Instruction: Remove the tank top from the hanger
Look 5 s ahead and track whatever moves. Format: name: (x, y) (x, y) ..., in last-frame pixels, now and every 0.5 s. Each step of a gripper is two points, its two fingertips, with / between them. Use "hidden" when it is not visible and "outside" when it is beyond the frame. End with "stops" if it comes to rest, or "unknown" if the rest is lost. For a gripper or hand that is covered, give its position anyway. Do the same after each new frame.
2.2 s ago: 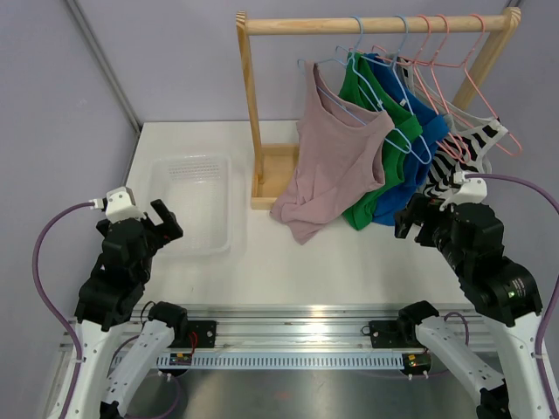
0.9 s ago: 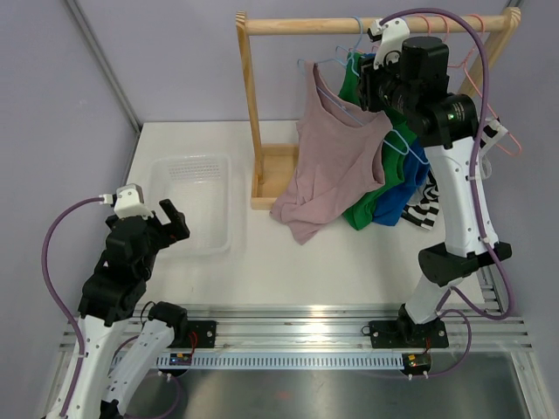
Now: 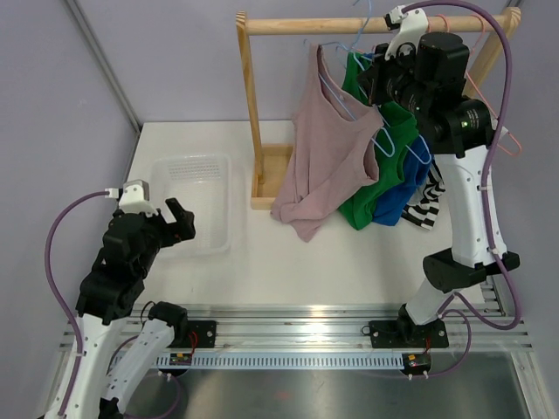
pink tank top: (327, 152) (332, 179) (332, 222) (330, 237) (331, 237) (331, 237) (322, 233) (310, 236) (316, 252) (319, 257) (312, 262)
light blue hanger: (351, 81) (353, 126) (348, 189) (348, 200) (348, 201) (347, 200) (347, 209) (343, 209) (337, 164) (357, 115) (362, 126)
robot's left gripper: (159, 220)/(192, 213) (219, 193)/(250, 199) (264, 162)/(295, 172) (275, 163)/(283, 166) (265, 160)/(289, 168) (280, 166)/(296, 173) (256, 161)/(257, 161) (244, 173)/(244, 173) (272, 219)/(273, 219) (286, 245)/(286, 245) (264, 243)/(289, 254)
robot's right gripper: (360, 77)/(360, 77) (365, 127)/(365, 127) (360, 198)/(360, 198) (360, 203)/(360, 203) (362, 203)/(362, 203) (360, 204)/(360, 204) (360, 213)/(360, 213) (357, 226)/(357, 226) (353, 171)/(353, 171) (365, 143)/(365, 143) (368, 138)/(368, 138)

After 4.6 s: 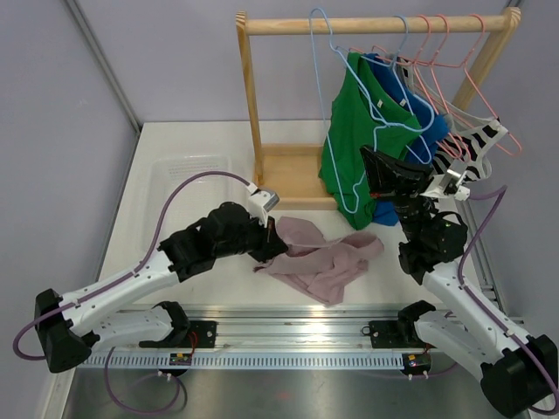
pink tank top: (320, 259) (310, 263) (310, 263) (310, 263) (310, 263) (310, 263) (304, 260) (277, 239) (240, 212) (203, 186) (194, 188)
light blue hanger: (358, 112) (363, 129) (365, 111) (352, 86) (350, 87) (351, 88) stops
robot's left gripper: (287, 248)/(288, 248) (255, 240)/(283, 251) (221, 231)/(253, 239) (226, 232)/(258, 241) (271, 235)/(300, 248) (292, 251)/(316, 263) (301, 259)/(301, 259) (250, 182)/(250, 182) (126, 88)/(126, 88) (156, 107)/(156, 107) (171, 137)/(172, 137)
robot's right gripper: (366, 146)/(366, 146) (371, 147)/(371, 147) (371, 112)/(371, 112) (354, 85)/(354, 85) (342, 98)/(376, 95) (399, 160)/(434, 147) (395, 180)/(428, 165) (395, 182)/(428, 167) (382, 173)/(415, 161) (374, 174)/(406, 162) (377, 160)/(413, 155)

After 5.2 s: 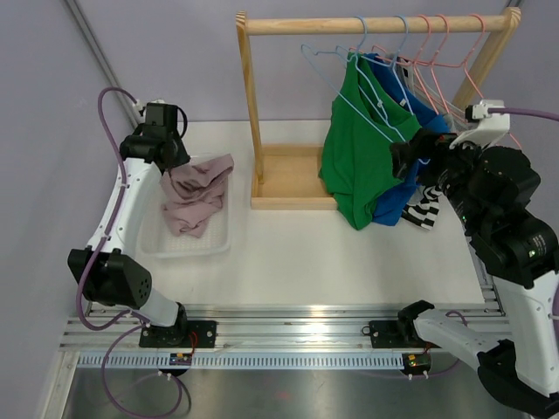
light blue hanger: (355, 88) (352, 89) (353, 89) (354, 89) (353, 89) (352, 90) (349, 90) (334, 85) (343, 86) (350, 86) (352, 88)
green tank top: (368, 143) (368, 143) (368, 143) (363, 145) (365, 138) (376, 166) (360, 215) (329, 228) (319, 226) (313, 224) (311, 223)
light blue hanger: (390, 92) (390, 92) (390, 92) (384, 94) (391, 90) (402, 129) (368, 215) (323, 231) (313, 227) (309, 224) (307, 223)
robot's left gripper: (170, 162)/(180, 159) (165, 183)/(198, 175) (184, 218)/(216, 215) (185, 215)/(216, 213) (186, 216)/(217, 214) (191, 214)/(221, 214) (230, 211)/(257, 217) (246, 212)/(278, 218) (243, 215)/(263, 219) (239, 213)/(259, 216) (244, 209)/(265, 213)
robot's right gripper: (392, 143)/(432, 144) (412, 98)/(455, 101) (402, 95)/(425, 93) (389, 100)/(389, 100) (393, 87)/(393, 87) (412, 144)/(412, 144) (375, 224)/(375, 224) (320, 241)/(320, 241) (303, 233)/(303, 233) stops

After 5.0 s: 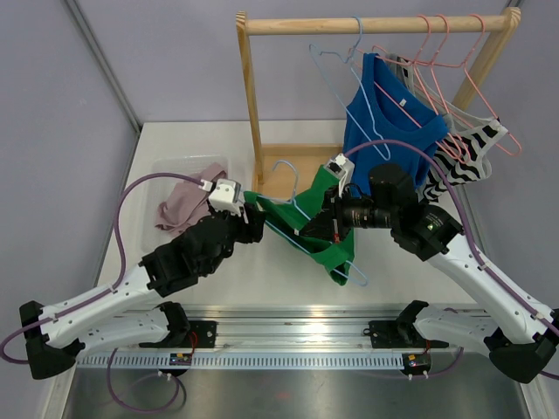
green tank top: (311, 223) (304, 223) (284, 226) (298, 232) (302, 250) (297, 253) (297, 253) (297, 253) (297, 253) (294, 251) (280, 243)
light blue hanger: (307, 223) (307, 229) (301, 232) (300, 198) (324, 129) (338, 113) (340, 84) (332, 90) (337, 91) stops
robot's left gripper: (244, 208)/(265, 213) (241, 203)/(241, 203) (198, 186)/(198, 186) (252, 214)/(252, 214) (272, 255)/(273, 256) (232, 237)/(262, 247) (221, 239)/(252, 250) (226, 238)/(256, 249) (261, 232)/(291, 242) (283, 250)/(295, 254) (272, 223)/(272, 223)
robot's right gripper: (302, 231)/(302, 231) (307, 236)/(307, 236) (319, 245)/(319, 245) (317, 220)/(317, 220) (325, 158)/(325, 158) (332, 134)/(332, 134) (342, 83)/(342, 83) (330, 100)/(337, 100) (345, 119)/(377, 113) (381, 193)/(408, 168) (375, 204)/(401, 180)

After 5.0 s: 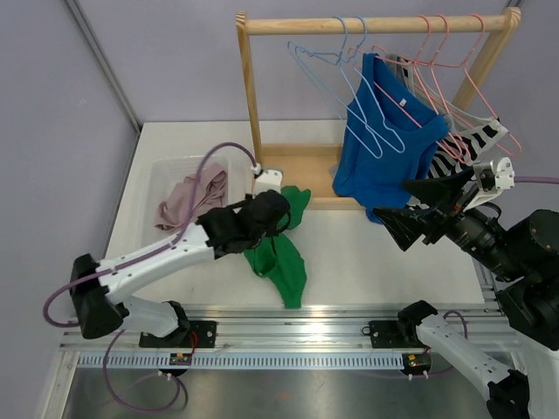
green tank top: (279, 243) (206, 182) (197, 188) (194, 202) stops
blue tank top: (387, 143) (387, 143) (387, 143) (387, 143) (387, 143) (384, 143) (374, 144) (373, 141) (375, 160) (362, 217) (356, 224)
pink hanger: (412, 91) (412, 91) (412, 91) (412, 91) (412, 91) (406, 91) (391, 92) (393, 89) (399, 126) (368, 208) (358, 241)
robot's left gripper: (269, 216)/(270, 216) (186, 141)/(187, 141) (167, 154)/(182, 150) (156, 175)/(191, 165) (156, 203)/(190, 196) (170, 212)/(203, 207) (174, 211)/(206, 207) (175, 212)/(207, 207) (178, 212)/(210, 208) (202, 209)/(231, 208) (248, 223)/(274, 231)
robot's right gripper: (375, 205)/(401, 181) (375, 203)/(401, 180) (390, 172)/(424, 161) (409, 123)/(454, 123) (401, 88)/(433, 85) (404, 98)/(425, 95) (392, 97)/(392, 97) (390, 88)/(390, 88) (403, 131)/(403, 131) (369, 217)/(369, 217) (358, 247)/(358, 247)

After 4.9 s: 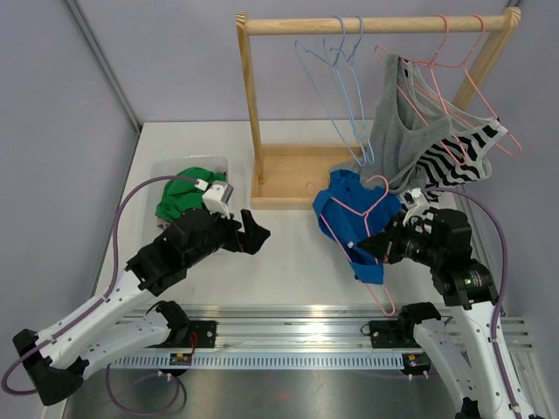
light blue hanger: (333, 90) (335, 89) (335, 89) (333, 90) (336, 89) (334, 90) (336, 90) (335, 90) (341, 90) (348, 90) (347, 90)
blue tank top: (356, 223) (355, 231) (352, 236) (314, 234) (304, 241) (311, 252) stops
pink hanger: (358, 239) (355, 255) (359, 259) (330, 243) (311, 199) (324, 136) (336, 132) (336, 103) (335, 87) (344, 89) (340, 90)
robot's left gripper: (242, 224)/(269, 231) (286, 212)/(313, 230) (298, 211)/(299, 212) (219, 190)/(220, 190) (234, 215)/(234, 215) (273, 254)/(273, 254) (234, 235)/(264, 245) (214, 235)/(246, 244) (210, 235)/(243, 245) (226, 236)/(258, 247) (250, 240)/(280, 253)
robot's right gripper: (359, 244)/(359, 244) (358, 260)/(358, 260) (361, 266)/(361, 266) (345, 259)/(345, 259) (321, 212)/(321, 212) (329, 159)/(329, 159) (337, 154)/(337, 154) (330, 105)/(330, 105) (332, 96)/(332, 96) (341, 98)/(341, 98) (335, 100)/(354, 100)

